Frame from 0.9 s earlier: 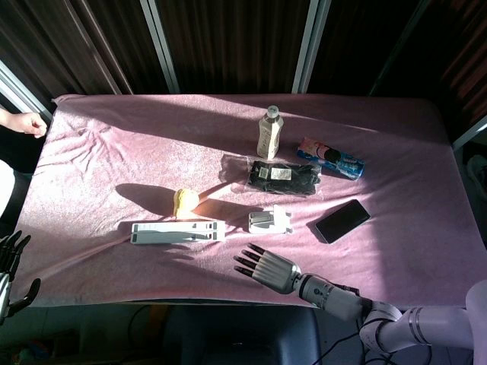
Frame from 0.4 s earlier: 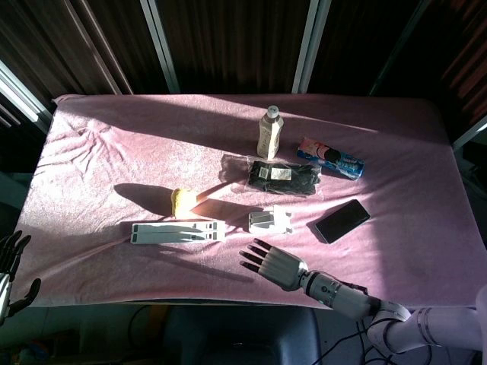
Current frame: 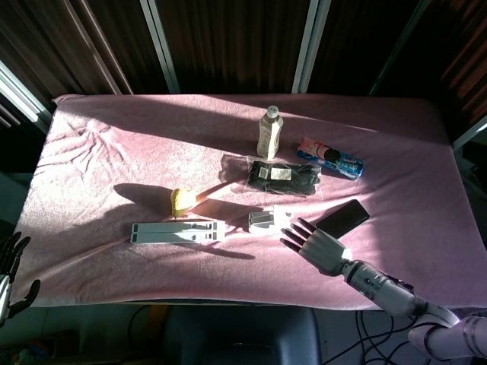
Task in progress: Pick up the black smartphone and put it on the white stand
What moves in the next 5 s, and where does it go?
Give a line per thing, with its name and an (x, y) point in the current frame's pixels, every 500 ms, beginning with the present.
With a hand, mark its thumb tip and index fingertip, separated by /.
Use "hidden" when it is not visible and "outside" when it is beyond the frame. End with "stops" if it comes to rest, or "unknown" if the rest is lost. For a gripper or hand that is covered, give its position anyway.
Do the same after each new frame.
black smartphone: (343, 221) (343, 221) (343, 221) (343, 221) (341, 218) (332, 211) (299, 207) (282, 204) (276, 204) (272, 206) (270, 208)
left robot hand: (38, 281)/(29, 237) (43, 278)/(37, 236) (45, 278)/(40, 236) (45, 278)/(40, 235) (42, 278)/(37, 235) stops
right robot hand: (306, 259)/(280, 240) (336, 239)/(310, 211) (339, 236)/(321, 211) (341, 236)/(325, 210) (341, 232)/(325, 207) (332, 226)/(318, 199) (299, 223)/(298, 192) (282, 221)/(285, 191) (276, 219)/(279, 192) (273, 217)/(275, 195) (270, 218)/(272, 198)

